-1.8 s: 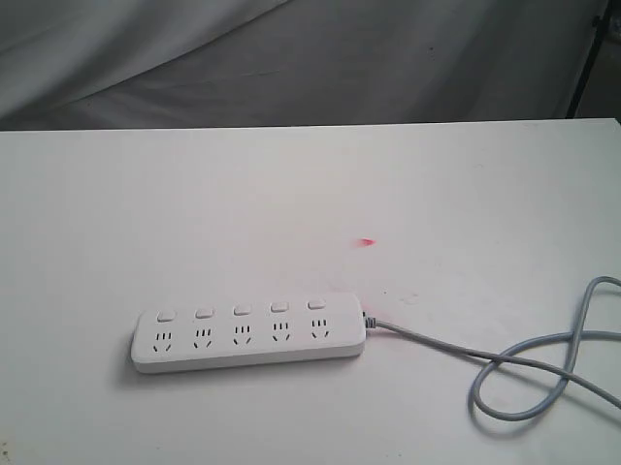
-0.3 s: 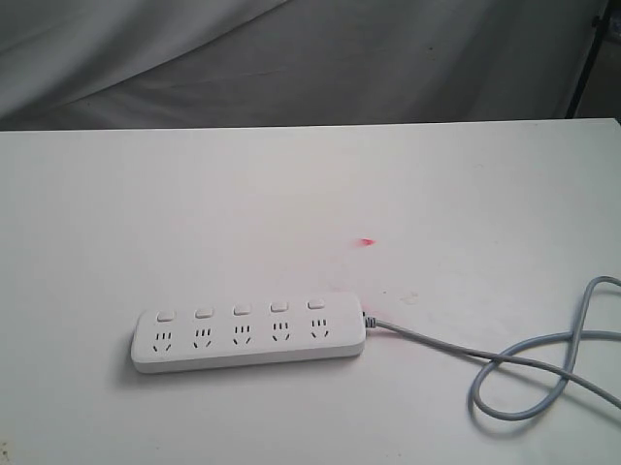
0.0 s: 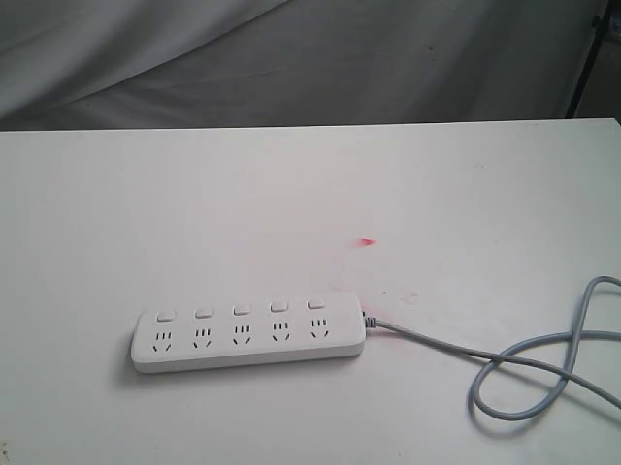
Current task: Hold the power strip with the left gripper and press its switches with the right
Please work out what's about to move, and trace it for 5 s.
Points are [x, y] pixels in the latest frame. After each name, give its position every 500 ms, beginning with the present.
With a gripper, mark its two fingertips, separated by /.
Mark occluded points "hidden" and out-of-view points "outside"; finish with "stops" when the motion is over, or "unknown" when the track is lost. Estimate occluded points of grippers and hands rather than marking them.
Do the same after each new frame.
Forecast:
robot's left gripper: outside outside outside outside outside outside outside outside outside [36, 252]/[36, 252] [76, 234]/[75, 304]

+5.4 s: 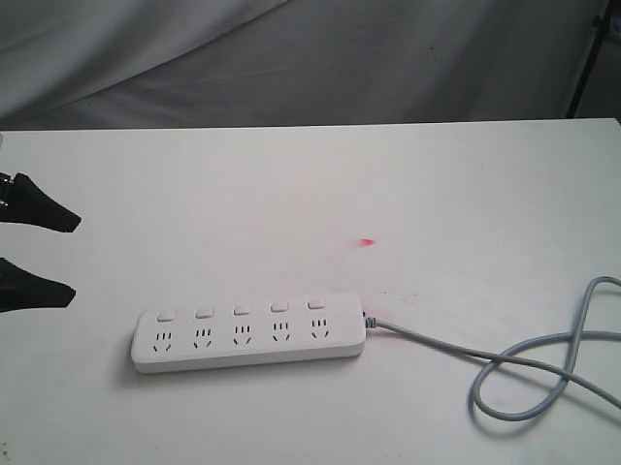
robot's left gripper: [87, 234]/[82, 304] [93, 252]/[89, 316] [144, 274]/[132, 345] [152, 294]/[140, 362] [173, 299]/[159, 369] [173, 311]/[157, 381] [171, 321]/[159, 372] stops

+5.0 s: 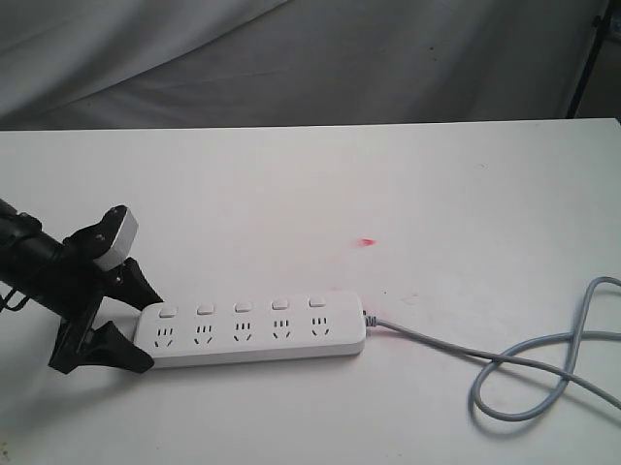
robot's right gripper: outside outside outside [436, 106]/[436, 106] [334, 146]/[348, 112] [248, 223]/[273, 150] [241, 195]/[275, 121] [240, 221]/[270, 149] [229, 222]/[266, 146] [158, 291]/[185, 211] [149, 285]/[176, 209]

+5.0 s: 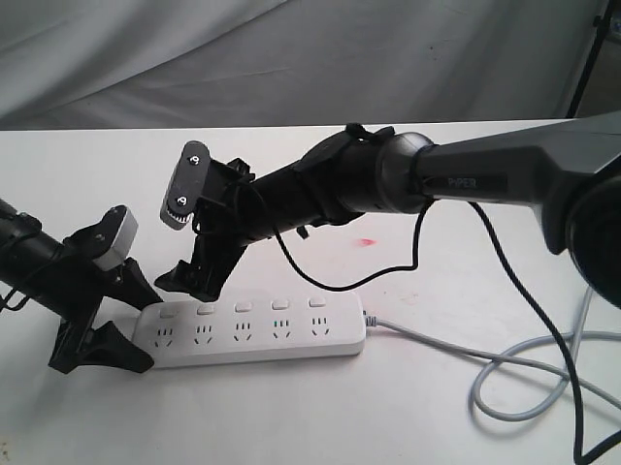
robot's right gripper: [149, 285]/[176, 209] [138, 309]/[164, 230] [148, 307]/[175, 230] [153, 308]/[176, 230] [148, 318]/[169, 238] [160, 316]/[178, 236] [161, 321]/[177, 241] [146, 301]/[164, 217] [175, 276]/[196, 198] [181, 285]/[200, 209] [186, 300]/[204, 225]

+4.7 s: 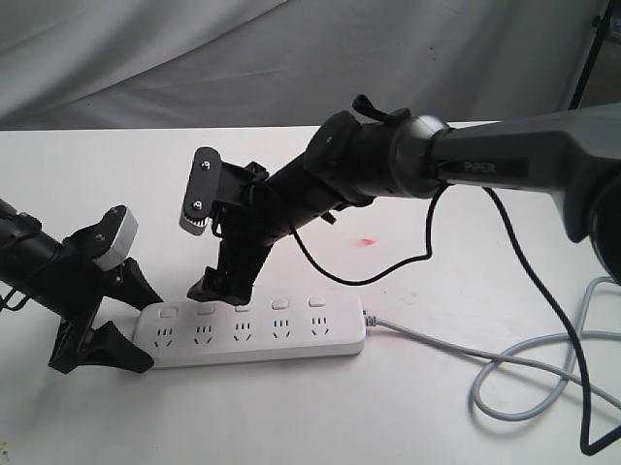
robot's right gripper: [184, 296]/[203, 221] [186, 300]/[204, 225] [191, 308]/[207, 234] [191, 315]/[206, 239] [206, 314]/[218, 238] [191, 302]/[211, 226] [179, 276]/[201, 197] [211, 282]/[227, 206] [224, 293]/[238, 218] [226, 307]/[242, 234] [231, 311]/[244, 238]

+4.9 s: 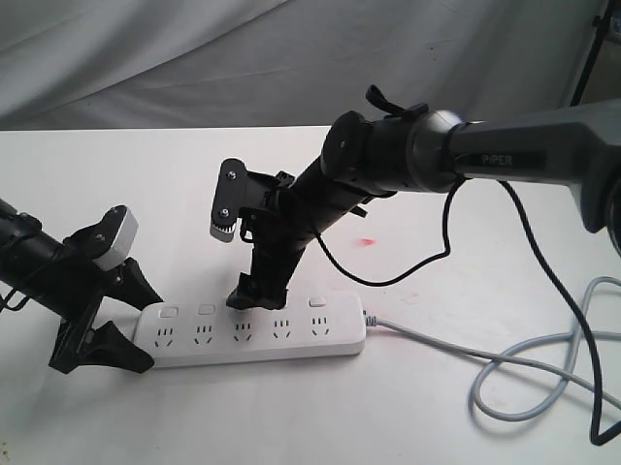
robot's right gripper: [230, 310]/[243, 238] [233, 309]/[249, 238] [226, 292]/[241, 219] [231, 276]/[247, 199] [263, 274]/[279, 200] [266, 299]/[281, 227] [268, 307]/[282, 235] [271, 309]/[288, 240] [275, 306]/[291, 235] [262, 263]/[281, 187] [283, 273]/[302, 200]

